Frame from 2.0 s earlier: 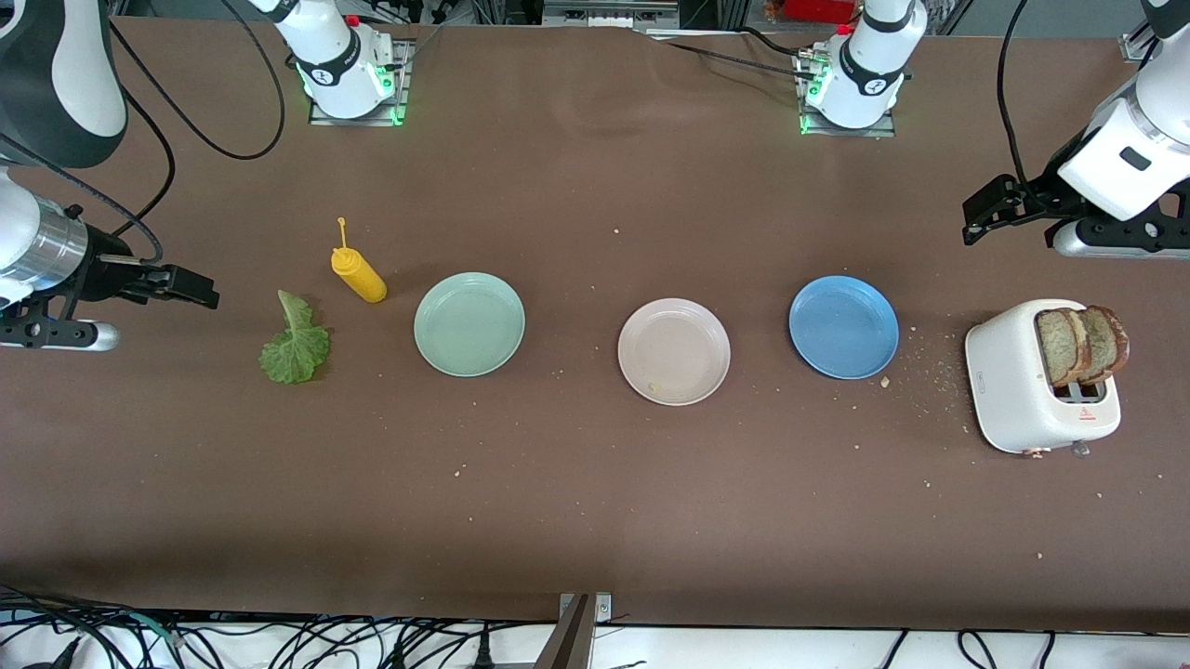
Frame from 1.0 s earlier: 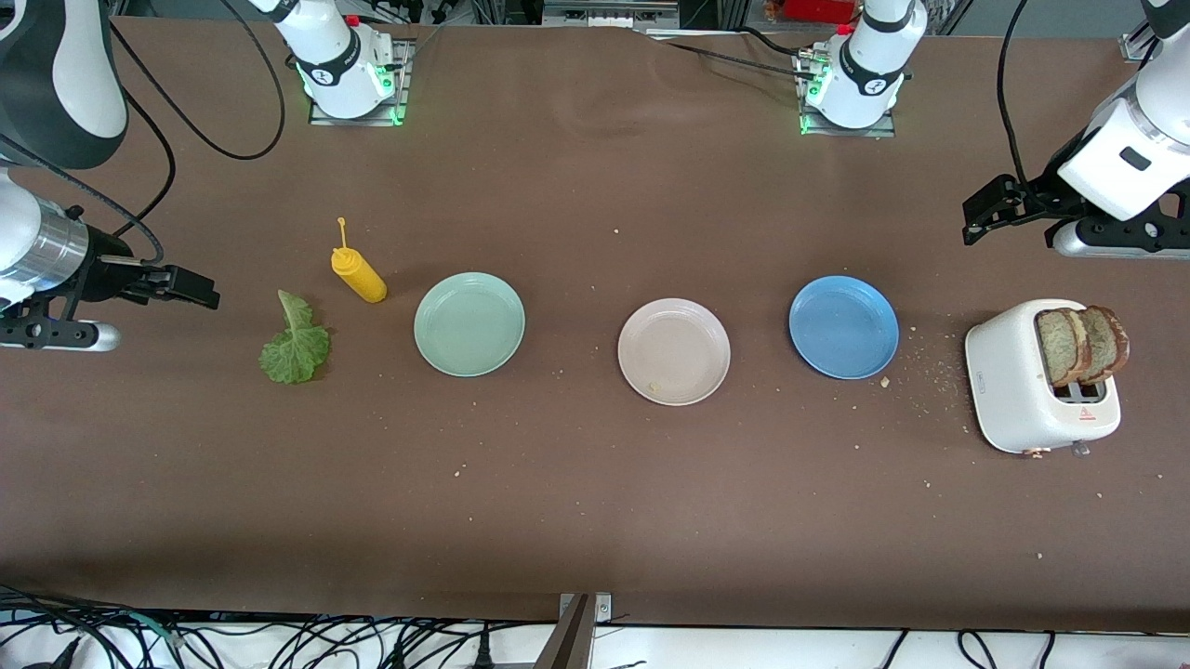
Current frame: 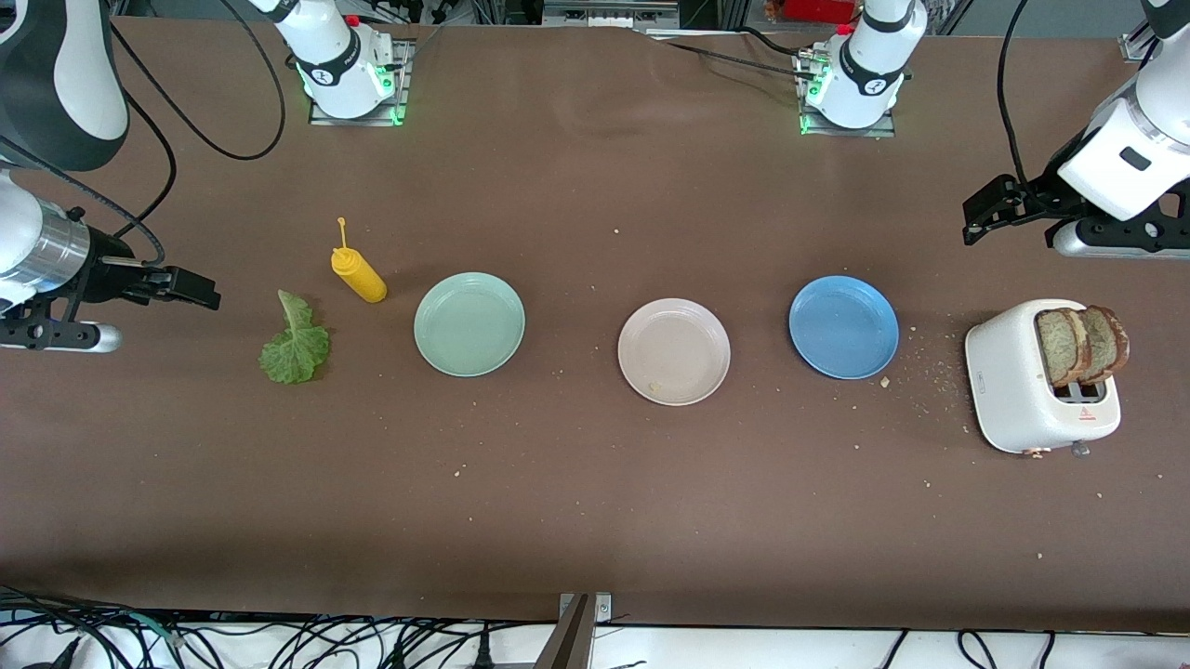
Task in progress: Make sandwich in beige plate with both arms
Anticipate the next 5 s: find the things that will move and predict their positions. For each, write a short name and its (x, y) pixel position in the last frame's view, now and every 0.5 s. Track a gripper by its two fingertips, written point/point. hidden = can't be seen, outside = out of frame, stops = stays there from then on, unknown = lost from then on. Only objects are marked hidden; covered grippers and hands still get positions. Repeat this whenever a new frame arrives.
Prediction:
robot's left gripper: (969, 237)/(1045, 240) (967, 240)/(1043, 243) (965, 244)/(1040, 246) (967, 246)/(1042, 248) (971, 259)/(1043, 258) (972, 269)/(1041, 269) (995, 282)/(1065, 281) (1024, 339)/(1096, 335) (1047, 353)/(1113, 348) (1041, 352)/(1098, 348) (1056, 347)/(1068, 347)

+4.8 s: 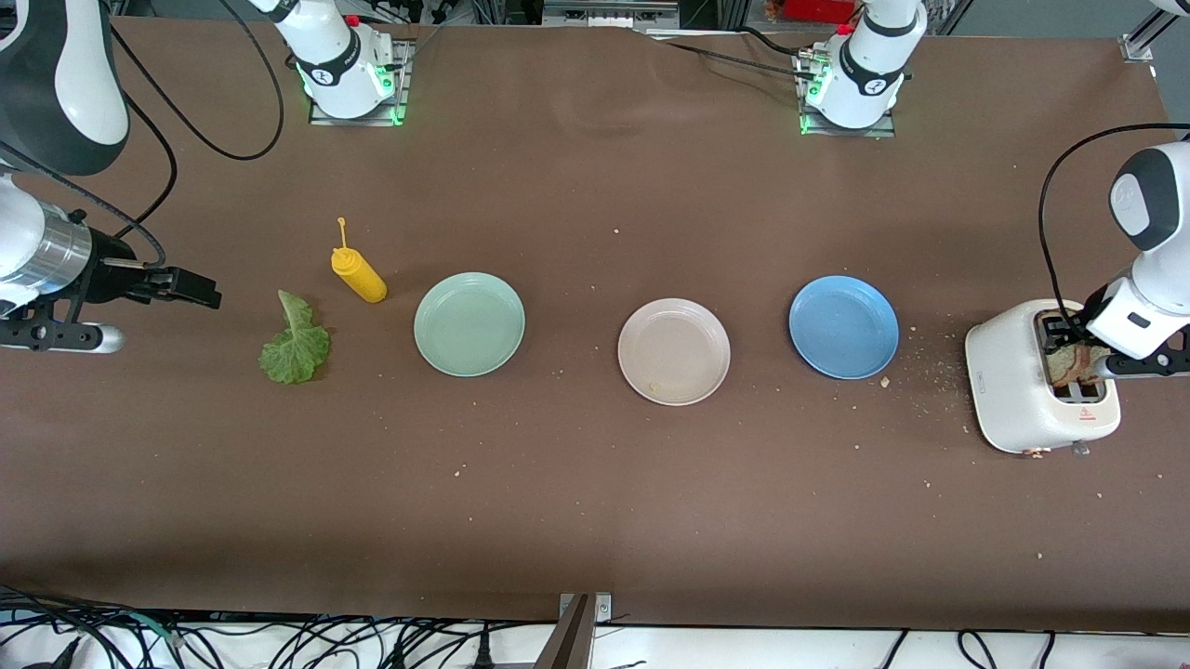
bread slice: (1060, 353) (1063, 343) (1067, 334) (981, 328) (882, 323) (792, 321) (724, 327) (689, 334) (674, 342) (677, 349) (684, 355)
robot's left gripper: (1048, 348)/(1078, 346) (1061, 347)/(1069, 347) (1089, 327)/(1095, 327) (1060, 321)/(1067, 321) (932, 321)/(937, 321) (793, 319)/(797, 319) (723, 325)/(725, 326) (708, 340)/(710, 341) (692, 349)/(694, 350) (674, 345)/(689, 355) (685, 346)/(713, 369)
robot's right gripper: (152, 297)/(214, 302) (152, 297)/(214, 302) (153, 295)/(216, 299) (156, 305)/(210, 276) (196, 303)/(222, 252) (248, 297)/(259, 244) (290, 309)/(295, 258) (320, 308)/(321, 259) (340, 301)/(338, 253) (351, 301)/(349, 253) (372, 298)/(371, 260)

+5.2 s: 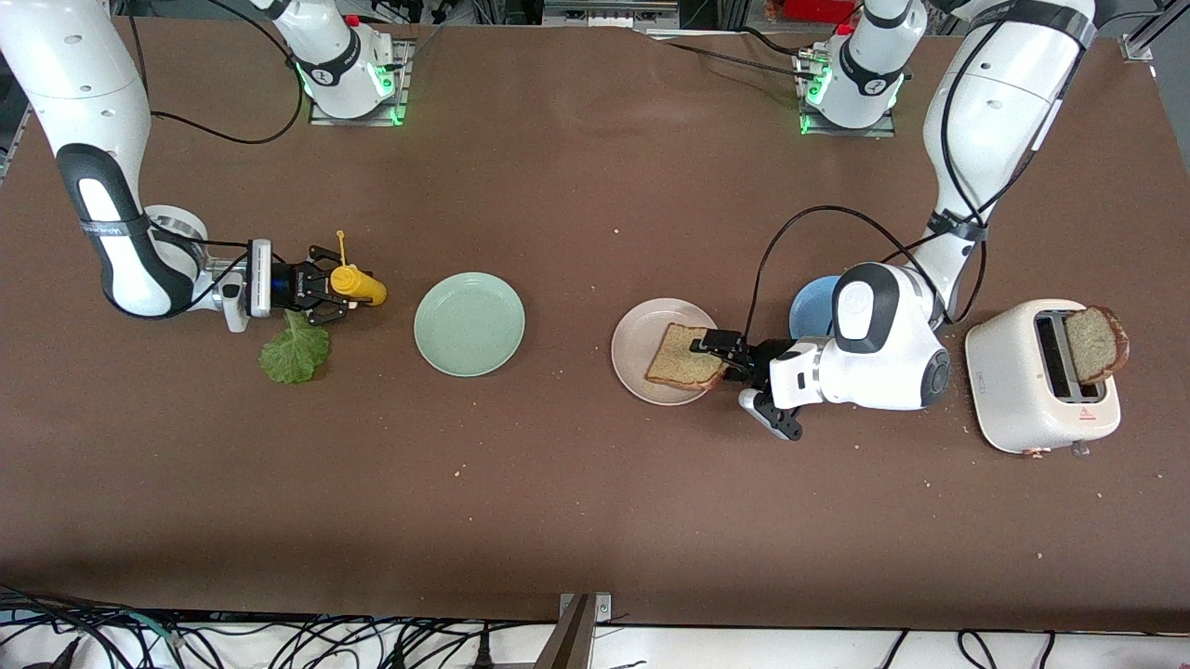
yellow mustard bottle: (357, 282) (361, 325) (413, 361) (494, 367) (543, 352) (566, 328) (577, 333) (584, 340) (533, 354) (429, 366) (368, 348)
robot's left gripper: (693, 346)/(723, 372) (724, 338)/(764, 365) (791, 330)/(843, 355) (886, 314)/(951, 335) (938, 312)/(1010, 328) (976, 300)/(1051, 314) (985, 301)/(1061, 314) (987, 301)/(1063, 313) (997, 304)/(1073, 312) stops
robot's right gripper: (373, 297)/(373, 273) (376, 337)/(377, 325) (424, 371)/(425, 368) (496, 372)/(497, 369) (524, 363)/(525, 361) (563, 332)/(564, 330) (569, 344)/(570, 342) (576, 350)/(576, 348) (531, 354)/(532, 351) (407, 373)/(408, 369) (350, 352)/(351, 349)

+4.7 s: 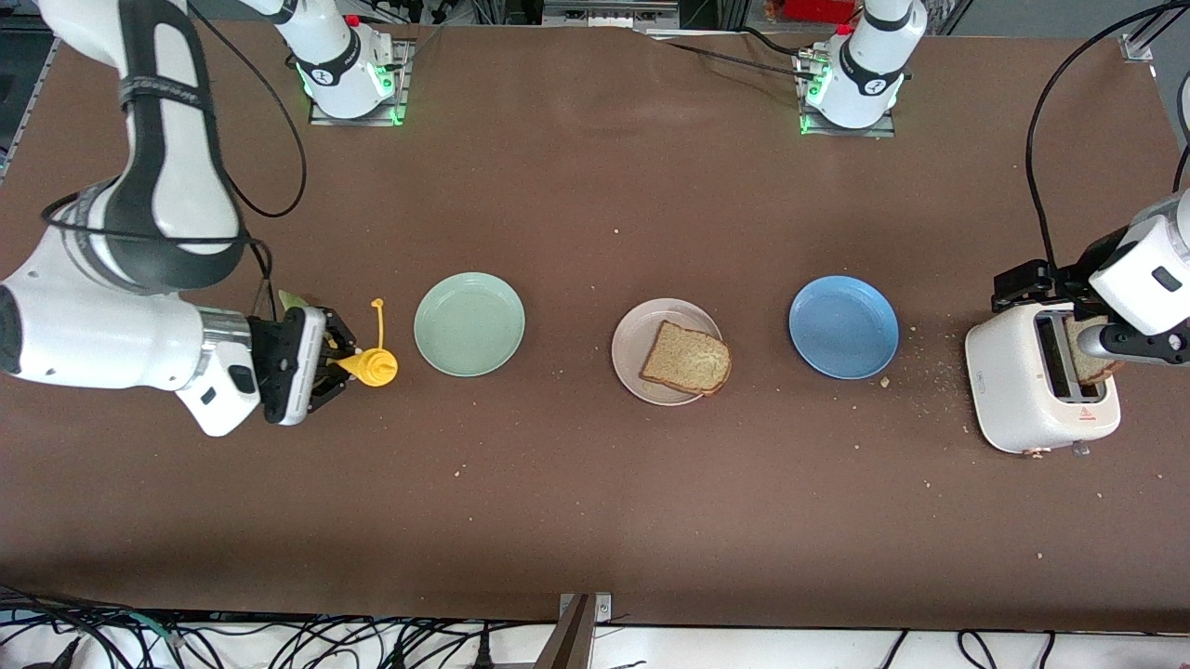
yellow mustard bottle: (370, 366) (366, 334) (362, 302) (359, 279) stops
robot's right gripper: (372, 367)/(372, 363) (349, 326)/(349, 323) (364, 288)/(364, 284) (376, 284)/(376, 281) (377, 293)/(376, 274) (330, 328)/(329, 279) (223, 335)/(225, 283) (130, 301)/(160, 259) (150, 302)/(207, 286) (223, 311)/(273, 301) (258, 325)/(304, 316)

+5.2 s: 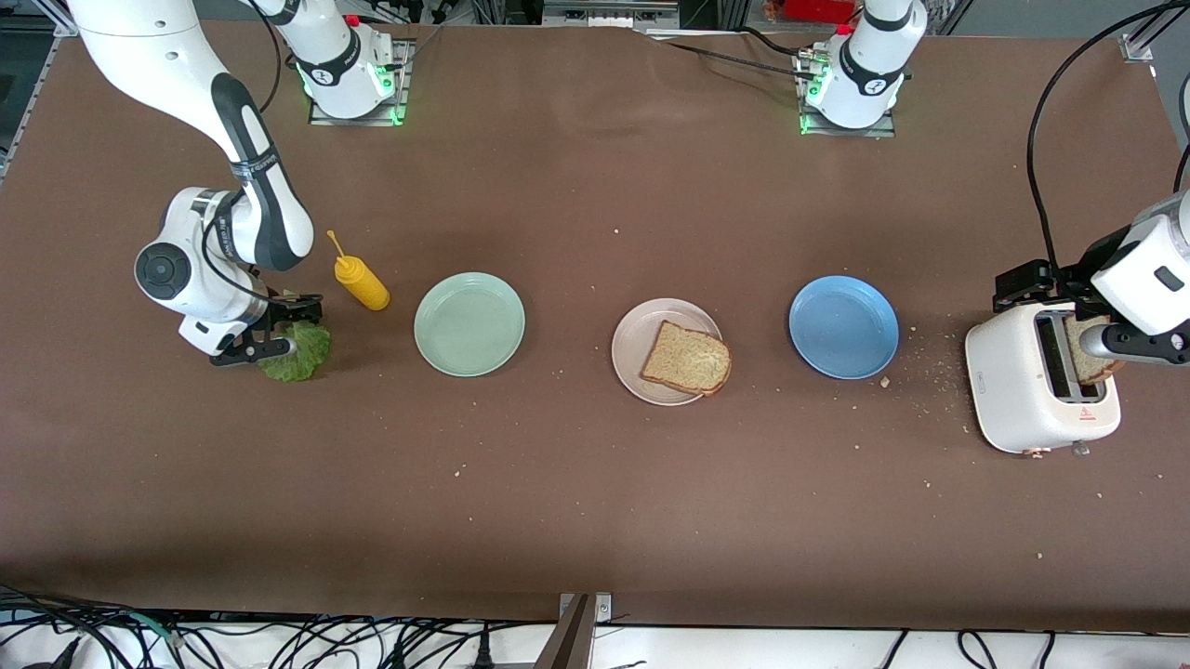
green lettuce leaf: (294, 344) (284, 352) (285, 358) (309, 360) (543, 362) (674, 359) (694, 364) (699, 363) (696, 365) stops
robot's left gripper: (998, 304)/(1075, 311) (998, 304)/(1075, 311) (998, 304)/(1075, 311) (999, 304)/(1075, 311) (999, 304)/(1075, 311) (999, 304)/(1075, 311) (999, 304)/(1075, 311) (999, 304)/(1075, 311) (999, 304)/(1075, 311) (999, 304)/(1075, 311) (1024, 305)/(1100, 310)
robot's right gripper: (271, 325)/(313, 318) (294, 329)/(299, 328) (261, 326)/(264, 325) (299, 324)/(303, 322) (519, 335)/(522, 332) (649, 344)/(651, 342) (674, 355)/(676, 353) (674, 355)/(676, 352) (664, 366)/(685, 339) (657, 373)/(686, 336) (601, 367)/(641, 328)

